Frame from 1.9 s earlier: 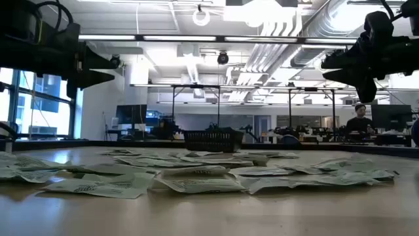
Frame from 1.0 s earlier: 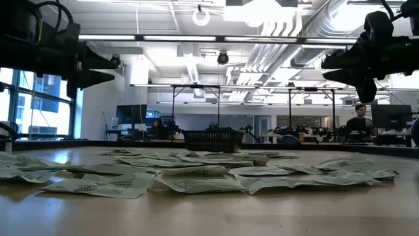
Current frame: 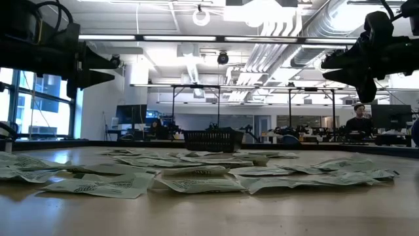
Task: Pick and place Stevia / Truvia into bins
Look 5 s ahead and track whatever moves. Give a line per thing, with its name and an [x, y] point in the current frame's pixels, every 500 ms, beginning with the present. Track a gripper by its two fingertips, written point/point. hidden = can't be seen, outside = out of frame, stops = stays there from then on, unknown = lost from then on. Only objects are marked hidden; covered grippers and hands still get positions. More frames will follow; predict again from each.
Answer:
robot's left gripper: [115, 79]/[117, 68] [115, 79]/[117, 68] [115, 79]/[117, 68] [112, 73]/[114, 58] [109, 65]/[109, 49] [119, 57]/[118, 40] [123, 68]/[124, 51] [120, 77]/[121, 59] [119, 87]/[122, 70] [118, 90]/[121, 74] [116, 95]/[120, 78]
robot's right gripper: [322, 69]/[323, 77] [322, 69]/[323, 77] [322, 69]/[323, 77] [322, 69]/[323, 77] [325, 47]/[326, 57] [298, 40]/[299, 51] [284, 103]/[284, 104] [267, 131]/[266, 130] [266, 149]/[264, 146] stops

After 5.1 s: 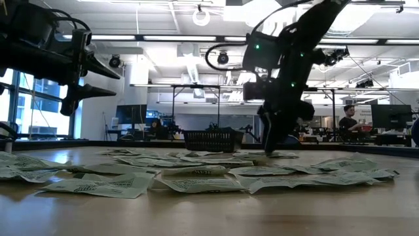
small sweetener packet: [267, 154] [266, 154] [266, 154] [266, 155] [256, 143] [224, 106] hidden hidden hidden hidden hidden
robot's right gripper: [267, 155]/[263, 153] [261, 151]/[259, 149] [262, 154]/[260, 153] [264, 157]/[263, 156] [254, 143]/[254, 143] [225, 112]/[226, 112] [213, 130]/[216, 131] [225, 116]/[227, 117] [258, 131]/[255, 133] [250, 150]/[247, 148] [251, 157]/[249, 155]

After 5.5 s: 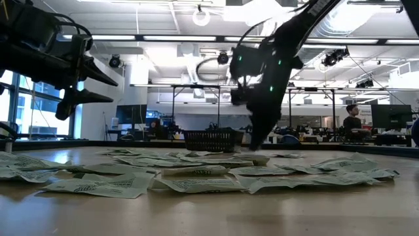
small sweetener packet: [249, 157] [249, 157] [249, 157] [249, 157] [249, 157] [249, 152] [230, 102] [224, 130] hidden hidden hidden
small sweetener packet: [249, 149] [231, 131] hidden hidden hidden hidden hidden hidden hidden hidden hidden
robot's right gripper: [250, 146]/[250, 146] [226, 115]/[226, 115] [224, 117]/[231, 120] [259, 123]/[257, 125] [248, 152]/[246, 151] [249, 154]/[249, 155] [225, 106]/[225, 107] [220, 121]/[225, 122] [284, 132]/[288, 133] [295, 158]/[298, 158] [279, 144]/[283, 144]

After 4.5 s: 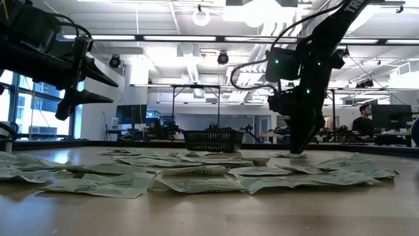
small sweetener packet: [293, 155] [287, 155] [289, 155] [289, 155] [284, 153] [223, 104] hidden hidden hidden hidden hidden
small sweetener packet: [283, 156] [283, 156] [283, 156] [283, 156] [283, 156] [283, 156] [283, 156] [284, 156] [285, 156] [252, 122] [222, 122]
robot's right gripper: [295, 158]/[298, 158] [280, 145]/[284, 145] [287, 145]/[298, 146] [287, 160]/[294, 158] [278, 156]/[279, 156] [216, 107]/[218, 107] [224, 110]/[230, 113] [265, 129]/[272, 131] [281, 158]/[288, 156] [271, 151]/[271, 151] [217, 117]/[218, 117]

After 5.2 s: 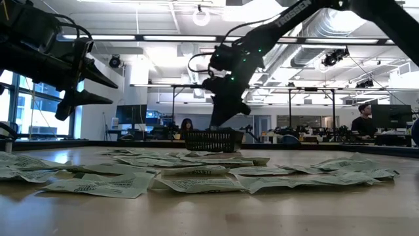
small sweetener packet: [124, 151] [124, 151] [124, 151] [124, 151] [125, 151] [127, 151] [127, 151] [127, 151] [127, 151] [127, 151] [140, 144]
robot's left gripper: [113, 103]/[118, 88] [112, 107]/[116, 92] [118, 117]/[119, 108] [131, 131]/[128, 129] [127, 145]/[124, 145] [132, 147]/[130, 147] [127, 146]/[127, 146] [133, 145]/[129, 144] [132, 146]/[129, 146] [133, 145]/[129, 147] [132, 151]/[130, 153]
robot's right gripper: [212, 124]/[215, 126] [224, 110]/[231, 112] [263, 115]/[268, 115] [265, 123]/[271, 123] [257, 120]/[263, 119] [258, 121]/[264, 119] [258, 121]/[264, 119] [262, 126]/[267, 124] [264, 132]/[270, 131] stops

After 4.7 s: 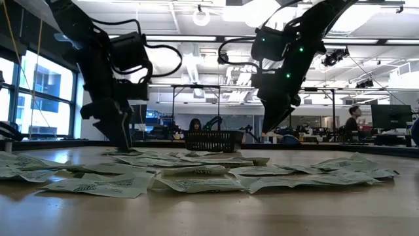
small sweetener packet: [128, 151] [150, 138] [173, 124] [191, 113] hidden hidden hidden hidden hidden hidden hidden
small sweetener packet: [119, 153] [120, 153] [121, 153] [122, 153] [122, 153] [122, 153] [122, 153] [123, 153] [127, 148] [144, 123] [183, 123]
robot's left gripper: [131, 150]/[127, 153] [132, 151]/[131, 152] [159, 124]/[159, 124] [202, 114]/[202, 115] [185, 118]/[185, 119] [135, 131]/[135, 130] [140, 133]/[140, 132] [132, 146]/[132, 146] [123, 157]/[124, 157] [128, 143]/[128, 143] [200, 108]/[200, 108]
robot's right gripper: [264, 132]/[270, 130] [264, 132]/[270, 130] [264, 132]/[271, 130] [271, 104]/[280, 103] [271, 103]/[280, 102] [257, 114]/[264, 114] [252, 112]/[260, 113] [252, 112]/[261, 113] [253, 112]/[261, 112] [253, 112]/[261, 112] [255, 107]/[263, 107]

